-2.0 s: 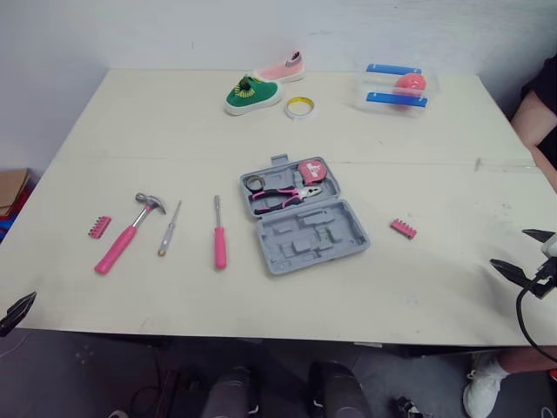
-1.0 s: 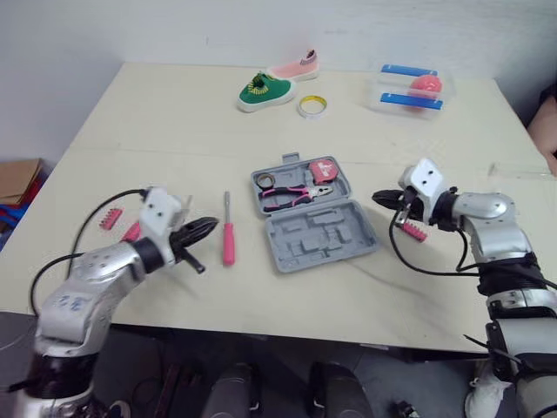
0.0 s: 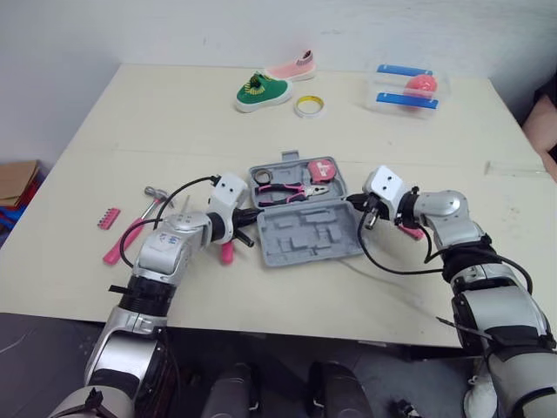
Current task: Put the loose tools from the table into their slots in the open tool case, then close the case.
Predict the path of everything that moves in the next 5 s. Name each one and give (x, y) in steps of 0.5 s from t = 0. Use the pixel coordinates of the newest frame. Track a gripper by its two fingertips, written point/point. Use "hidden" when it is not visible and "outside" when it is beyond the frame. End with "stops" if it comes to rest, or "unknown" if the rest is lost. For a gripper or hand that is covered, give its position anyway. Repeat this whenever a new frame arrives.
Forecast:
grey tool case: (307, 212) (312, 243) (320, 267) (320, 266) (316, 266) (312, 266) (312, 265) (317, 266) stops
clear tester screwdriver: (178, 223) (180, 222) (186, 220) (186, 220) (181, 222) (176, 224) (176, 223) (182, 221) (182, 222) (192, 220) (232, 225)
left gripper: (263, 210)/(263, 212) (267, 232)/(267, 235) (269, 250)/(269, 253) (222, 246)/(223, 249) (119, 246)/(120, 249) (17, 246)/(17, 248) (80, 231)/(93, 235) (137, 219)/(172, 225) (171, 221)/(195, 226) (190, 221)/(195, 225) (237, 221)/(240, 229)
right gripper: (346, 197)/(346, 199) (357, 235)/(357, 238) (376, 258)/(375, 261) (415, 255)/(409, 264) (477, 250)/(456, 270) (539, 246)/(504, 276) (460, 216)/(435, 256) (406, 206)/(389, 253) (388, 213)/(376, 263) (390, 214)/(376, 263) (402, 220)/(387, 267)

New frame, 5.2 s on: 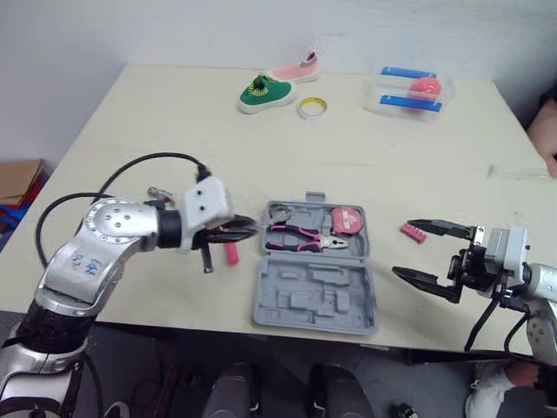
clear tester screwdriver: (248, 227) (310, 277) (306, 265) (304, 266) (305, 265) (305, 264) (305, 264) (304, 265) (303, 265) (301, 265) (297, 265)
left gripper: (255, 221)/(258, 231) (296, 272)/(299, 280) (294, 262)/(297, 268) (293, 262)/(297, 271) (299, 256)/(303, 272) (312, 250)/(313, 254) (313, 253)/(314, 257) (310, 261)/(311, 265) (307, 253)/(308, 259) (256, 222)/(264, 235) (77, 210)/(114, 234)
right gripper: (406, 222)/(392, 269) (402, 233)/(388, 280) (396, 239)/(385, 287) (396, 241)/(385, 288) (397, 245)/(385, 292) (399, 252)/(388, 299) (403, 256)/(393, 303) (405, 258)/(394, 304) (411, 258)/(399, 303) (450, 250)/(431, 291) (537, 252)/(509, 286)

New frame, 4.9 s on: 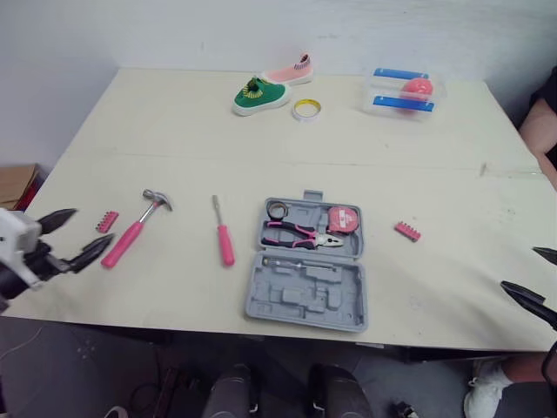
clear tester screwdriver: (298, 265) (290, 266) (290, 266) (288, 265) (287, 264) (291, 265) (293, 265) stops
pink-handled hammer: (136, 229) (124, 236) (123, 236) (122, 236) (122, 235) (127, 237) (199, 227) (281, 255) (301, 276) stops
pink bit holder: (107, 222) (93, 230) (91, 230) (91, 229) (91, 229) (95, 230) (96, 226) (96, 226) (98, 225) stops
pink bit holder: (407, 232) (397, 227) (397, 227) (396, 226) (394, 226) (397, 226) (400, 228) stops
pink-handled screwdriver: (223, 232) (213, 234) (211, 234) (211, 234) (210, 233) (212, 233) (215, 233) stops
left gripper: (77, 210)/(114, 234) outside (0, 254)/(17, 257) (54, 245)/(79, 252) (108, 236)/(141, 247) (122, 238)/(135, 243) (194, 224)/(202, 237) (271, 248)/(274, 265) (291, 266)/(294, 282) (296, 266)/(300, 285) (307, 255)/(313, 284)
right gripper: (532, 248)/(500, 283) (555, 266)/(542, 300) (513, 241)/(481, 274) (451, 231)/(427, 274) (389, 221)/(372, 273) (377, 214)/(361, 266) (388, 219)/(374, 270) (414, 247)/(403, 295) (418, 260)/(408, 307) (417, 262)/(405, 310) (416, 259)/(403, 307)

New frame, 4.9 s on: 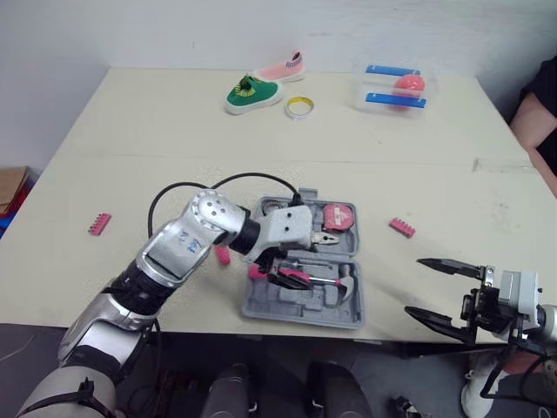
grey tool case: (305, 262) (307, 262) (309, 265) (310, 267) (313, 271) (310, 267) (307, 268) (300, 268) stops
pink bit holder: (100, 224) (103, 223) (108, 224) (113, 226) (121, 229) (107, 227) (101, 230) (90, 236) (90, 235) (95, 232) (103, 228)
pink bit holder: (402, 227) (405, 228) (405, 232) (405, 235) (407, 240) (406, 233) (404, 232) (395, 229) stops
pink-handled screwdriver: (218, 231) (220, 231) (223, 233) (226, 236) (231, 240) (224, 235) (219, 236) (211, 239) (211, 238) stops
left gripper: (305, 253)/(312, 287) (315, 266)/(317, 271) (313, 272)/(315, 276) (312, 278)/(313, 282) (315, 282)/(317, 286) (250, 210)/(257, 237) outside (0, 266)/(6, 267) (27, 257)/(54, 260) (68, 237)/(106, 241) (93, 224)/(124, 228)
right gripper: (416, 260)/(404, 308) (414, 255)/(401, 303) (414, 253)/(400, 300) (414, 252)/(399, 298) (409, 253)/(395, 299) (445, 245)/(426, 287) (525, 255)/(491, 289) (527, 256)/(493, 288) (446, 239)/(423, 278) (398, 230)/(379, 275) (394, 231)/(376, 276)

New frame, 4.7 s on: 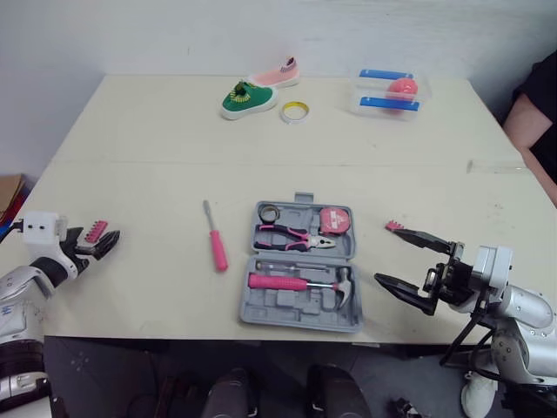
pink bit holder: (96, 232) (108, 225) (121, 219) (156, 233) (205, 260) (255, 288) (266, 291) (266, 289) (266, 290) stops
left gripper: (84, 227)/(120, 231) (100, 221)/(127, 226) (116, 216)/(133, 221) (152, 229)/(163, 237) (201, 256)/(209, 266) (250, 283)/(255, 295) (274, 277)/(273, 306) (272, 272)/(266, 293) (225, 267)/(227, 278) (157, 256)/(174, 272) (89, 245)/(122, 267)
right gripper: (393, 231)/(374, 276) (395, 231)/(377, 277) (397, 232)/(379, 278) (396, 231)/(379, 278) (392, 231)/(376, 278) (389, 230)/(374, 278) (388, 231)/(372, 279) (390, 238)/(377, 283) (425, 258)/(408, 288) (479, 285)/(455, 293) (533, 312)/(501, 297)

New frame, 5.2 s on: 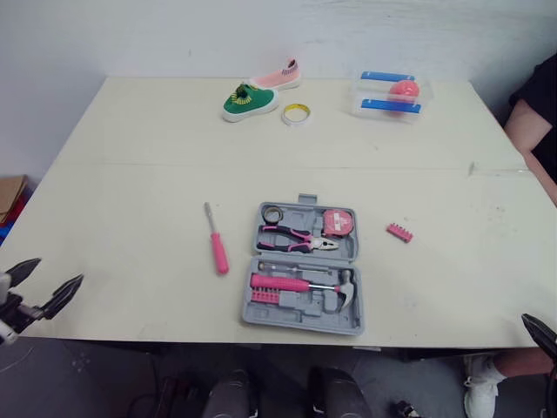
pink bit holder: (399, 233) (396, 229) (396, 227) (393, 226) (391, 224) (386, 222) (361, 255) (328, 290) (311, 293) (307, 294) (306, 296)
left gripper: (41, 259)/(84, 275) (74, 236)/(113, 257) (215, 199)/(234, 245) (230, 213)/(247, 260) (240, 224)/(254, 273) (237, 231)/(248, 280) (229, 240)/(240, 288) (230, 245)/(241, 293) stops
right gripper: (555, 335)/(522, 315) (512, 241)/(472, 259) (415, 213)/(399, 239) (405, 216)/(389, 241) (398, 219)/(387, 237) (392, 219)/(387, 230) (368, 247)/(366, 263) (336, 281)/(332, 297) (319, 284)/(314, 300) (314, 284)/(308, 307) (312, 283)/(304, 319)

